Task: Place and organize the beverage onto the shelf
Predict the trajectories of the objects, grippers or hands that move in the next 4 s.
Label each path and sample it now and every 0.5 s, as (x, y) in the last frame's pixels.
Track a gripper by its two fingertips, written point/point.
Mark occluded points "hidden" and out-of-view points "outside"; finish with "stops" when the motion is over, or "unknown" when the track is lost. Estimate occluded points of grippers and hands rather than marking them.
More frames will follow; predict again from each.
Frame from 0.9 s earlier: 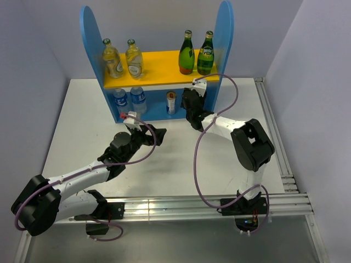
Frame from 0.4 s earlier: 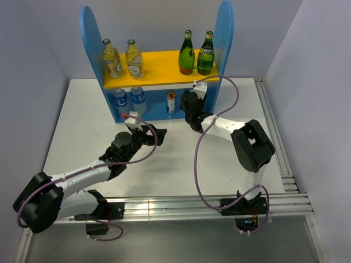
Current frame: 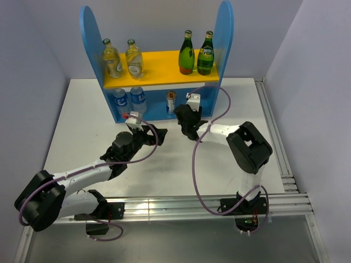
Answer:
silver and blue can: (171, 103) (171, 102) (172, 100) (172, 98) stops
green glass bottle: (186, 55) (186, 54) (187, 52) (187, 49) stops
green Perrier bottle: (206, 56) (206, 55) (206, 52) (206, 48) (205, 47) stops
robot's left gripper: (151, 126)/(166, 129) (151, 126)/(166, 129) (151, 126)/(166, 129) (151, 127)/(166, 130) (151, 127)/(166, 130) (151, 127)/(166, 130) (151, 127)/(166, 130) (139, 120)/(156, 121) (116, 103)/(135, 101)
robot's right gripper: (185, 116)/(196, 117) (185, 105)/(195, 106) (183, 104)/(196, 106) (187, 100)/(197, 102) (187, 97)/(197, 100) (182, 92)/(198, 98) (183, 95)/(199, 100) (185, 94)/(205, 97) (211, 82)/(232, 84)

